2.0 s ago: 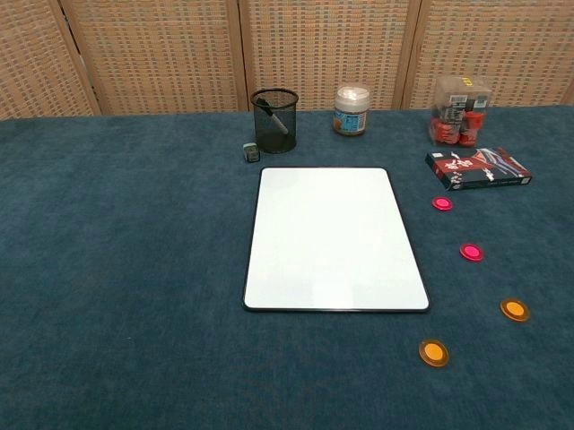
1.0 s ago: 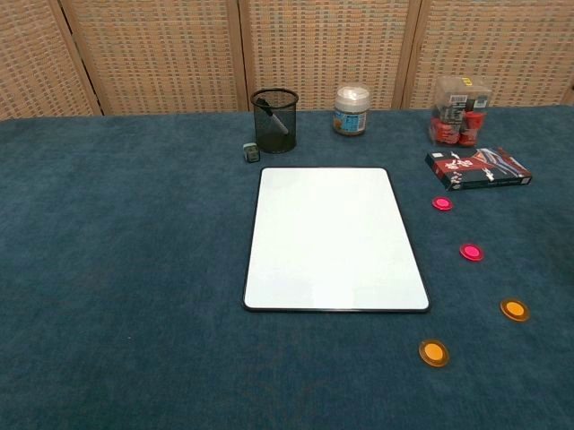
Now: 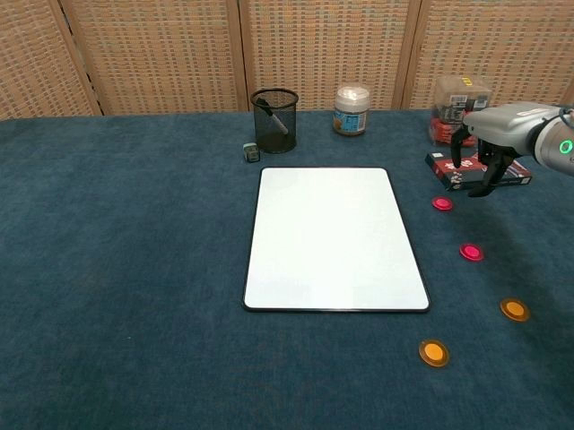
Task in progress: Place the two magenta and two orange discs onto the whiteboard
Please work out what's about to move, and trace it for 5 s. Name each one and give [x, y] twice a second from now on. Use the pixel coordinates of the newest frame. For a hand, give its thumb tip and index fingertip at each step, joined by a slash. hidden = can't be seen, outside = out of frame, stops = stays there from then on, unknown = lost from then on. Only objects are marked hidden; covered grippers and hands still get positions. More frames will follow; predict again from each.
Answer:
magenta disc: [442, 203] [442, 203] [441, 203] [441, 203] [444, 206] [405, 190] [309, 219] [302, 236] stops
grey robot hand: [470, 194]/[457, 167] [448, 205]/[438, 180] [439, 212]/[430, 189] [442, 215]/[434, 195] [448, 216]/[442, 198] [409, 200]/[403, 182] [312, 231]/[307, 210] [356, 239]/[333, 200] [449, 238]/[426, 206] [489, 257]/[471, 229] [476, 263]/[462, 241]

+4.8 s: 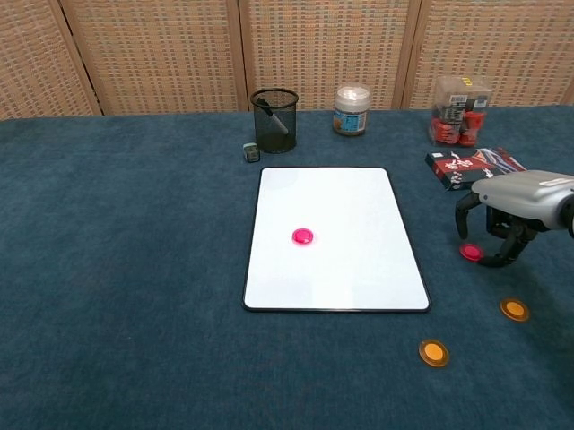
magenta disc: [472, 253] [472, 253] [434, 228] [395, 213] [370, 224] stops
orange disc: [515, 310] [515, 310] [515, 310] [515, 310] [515, 310] [515, 310] [515, 310] [515, 310] [515, 310] [516, 312] [480, 284]
grey robot hand: [479, 262]/[464, 237] [473, 266]/[458, 245] [432, 242]/[423, 222] [391, 224]/[382, 198] [389, 236]/[367, 197] [462, 265]/[439, 236] [521, 302]/[497, 273] [527, 323]/[503, 294] [521, 325]/[498, 297] [520, 327]/[502, 301] [484, 297]/[469, 273]

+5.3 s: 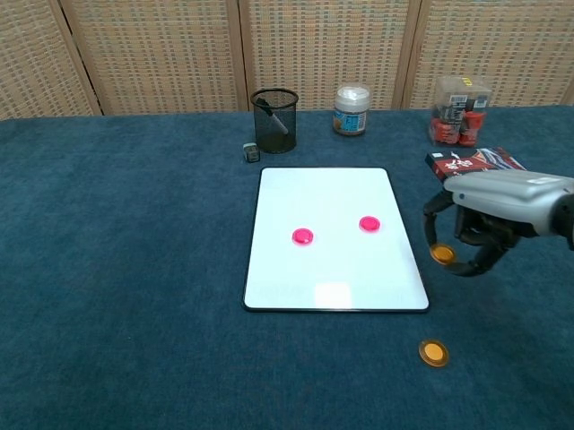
orange disc: [443, 254] [375, 242] [375, 251] stops
orange disc: [434, 353] [434, 353] [434, 353] [434, 353] [434, 353] [434, 353] [436, 356] [421, 333] [394, 291] [326, 268] [323, 260]
grey robot hand: [448, 267]/[433, 245] [377, 254]/[366, 231] [399, 266]/[379, 239] [465, 323]/[436, 290] [464, 377]/[430, 340] [453, 373]/[422, 338] [447, 373]/[422, 343] [428, 349]/[409, 322] [399, 308]/[384, 282] [328, 282]/[319, 260] [324, 273]/[317, 252]

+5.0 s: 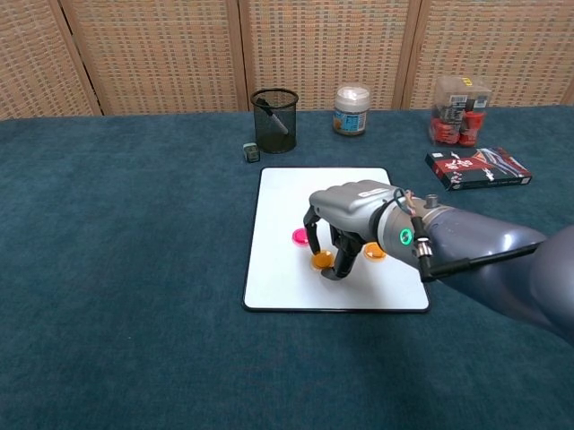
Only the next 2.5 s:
orange disc: [323, 260] [323, 261] [318, 263] [313, 264] [309, 262] [307, 263]
grey robot hand: [324, 273]/[317, 252] [323, 274]/[316, 254] [319, 276]/[312, 255] [315, 278]/[309, 257] [312, 275]/[302, 251] [304, 259]/[282, 221]

